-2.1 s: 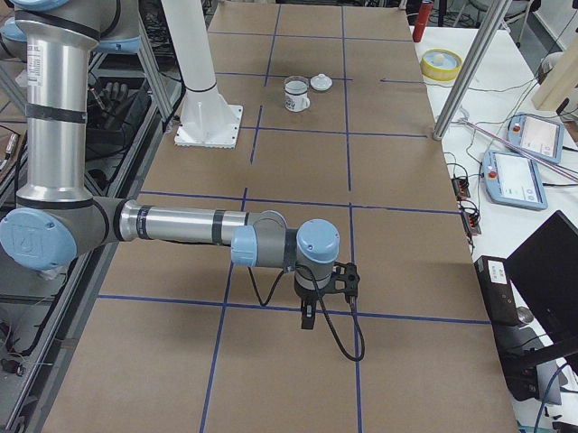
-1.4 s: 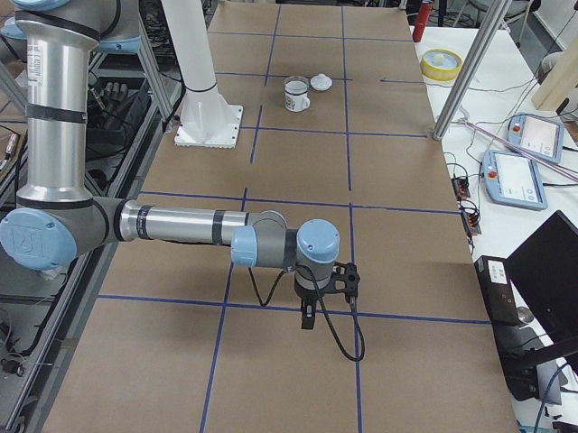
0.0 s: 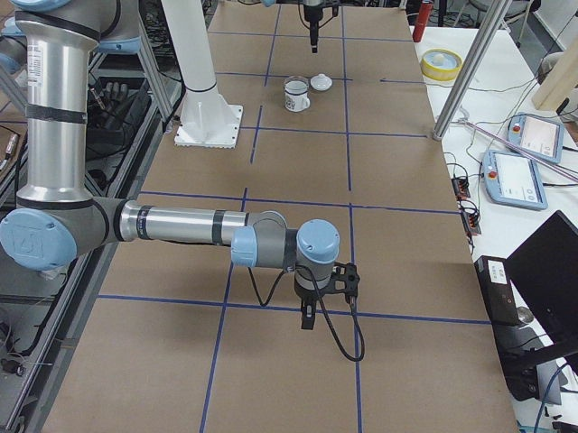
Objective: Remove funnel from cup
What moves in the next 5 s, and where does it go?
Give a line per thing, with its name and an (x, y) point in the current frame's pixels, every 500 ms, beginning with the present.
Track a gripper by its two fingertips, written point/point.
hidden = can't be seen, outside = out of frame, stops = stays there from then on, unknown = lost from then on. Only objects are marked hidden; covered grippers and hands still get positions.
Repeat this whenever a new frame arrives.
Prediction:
clear funnel: (296, 85) (296, 85) (296, 85) (297, 85) (297, 85) (304, 77) (320, 61) (336, 49) (350, 62) (364, 75) (368, 83)
robot's left gripper: (313, 48)/(312, 59) (304, 69)/(304, 80) (303, 84)/(303, 94) (298, 90)/(298, 98) (297, 95)/(297, 96) (296, 83)/(296, 83) (312, 56)/(312, 56) (348, 49)/(348, 49) (377, 56)/(378, 56) (377, 73)/(377, 72) (372, 82)/(372, 82)

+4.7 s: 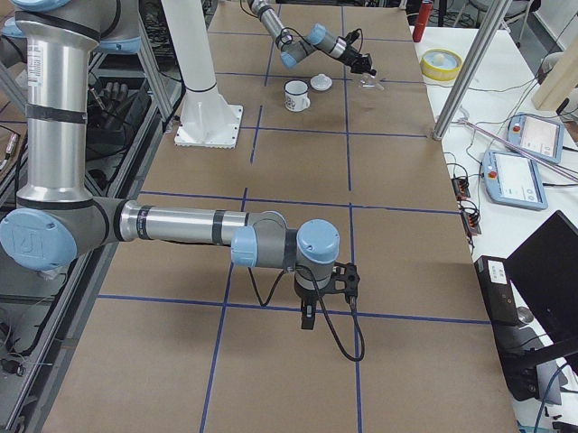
clear funnel: (369, 80) (367, 85) (366, 89) stops
robot's left gripper: (374, 77)/(374, 77) (370, 84)/(370, 84) (366, 89)/(370, 86) (360, 86)/(370, 82) (346, 75)/(353, 76) (334, 67)/(337, 74) (330, 69)/(330, 79) (329, 71)/(329, 81) (326, 75)/(325, 84) (321, 77)/(321, 85) (320, 77)/(320, 84)

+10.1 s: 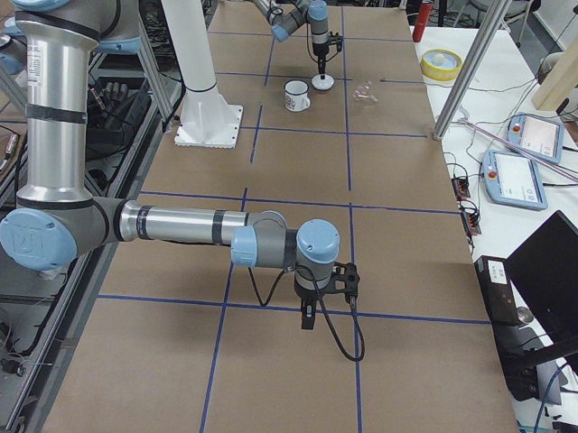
white lid with knob: (322, 81) (326, 67) (322, 63) (312, 68) (304, 72) (301, 75) (299, 79) (296, 81) stops
robot's left gripper: (323, 77)/(323, 81) (328, 64)/(328, 68) (324, 52)/(325, 56) (313, 61)/(314, 65) (303, 70)/(303, 74) (296, 75)/(297, 79) (297, 77)/(298, 82) stops

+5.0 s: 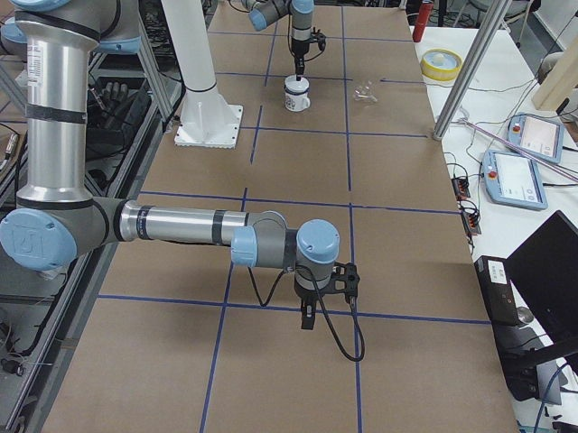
robot's left gripper: (297, 79)/(298, 84) (297, 80)/(298, 84) (297, 80)/(298, 84) (298, 81)/(298, 85) (298, 81)/(298, 85) (297, 78)/(299, 86) (297, 74)/(299, 86) (305, 70)/(307, 80) (328, 56)/(328, 63) (350, 26)/(346, 35) (342, 4)/(339, 12)

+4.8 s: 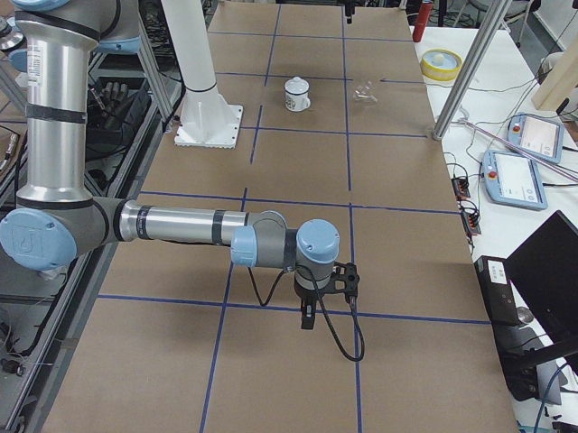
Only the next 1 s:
robot's left gripper: (348, 12)/(345, 20) outside/(329, 5) outside/(324, 2)

